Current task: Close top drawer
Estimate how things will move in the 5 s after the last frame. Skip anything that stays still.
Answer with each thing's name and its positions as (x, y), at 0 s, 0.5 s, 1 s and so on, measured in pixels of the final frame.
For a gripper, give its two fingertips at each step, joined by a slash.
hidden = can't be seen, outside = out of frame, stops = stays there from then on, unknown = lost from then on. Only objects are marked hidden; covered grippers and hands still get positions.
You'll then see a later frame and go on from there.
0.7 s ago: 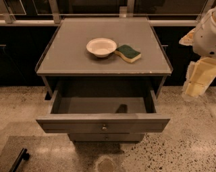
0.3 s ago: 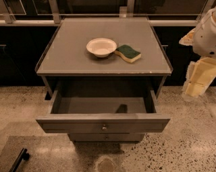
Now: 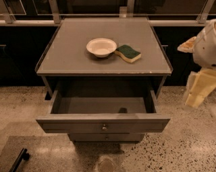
gray drawer with metal knob: (104, 105) (104, 105) (104, 105) (104, 105) (104, 105) (104, 105) (104, 105) (104, 104) (104, 101) (104, 98) (104, 95)
robot gripper with yellow fingers: (178, 49)/(187, 110) (162, 86)/(169, 142) (148, 119)/(151, 156) (139, 144)/(139, 155) (139, 148)/(139, 151) (135, 141)/(135, 144) (133, 133)/(133, 136) (132, 129)/(132, 131) (130, 124)/(130, 127) (128, 120)/(128, 122) (125, 116)/(126, 118)

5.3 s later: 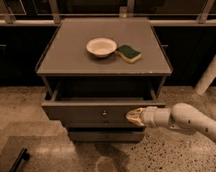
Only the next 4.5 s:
gray drawer with metal knob: (104, 94) (104, 91) (105, 87) stops
robot gripper with yellow fingers: (126, 115)/(126, 117) (126, 107)/(126, 109) (126, 103)/(126, 105) (125, 100)/(126, 102) (125, 99)/(125, 101) (129, 103)/(129, 105) (132, 107)/(132, 109) (134, 104)/(130, 112) (136, 101)/(128, 115) (140, 97)/(127, 123)

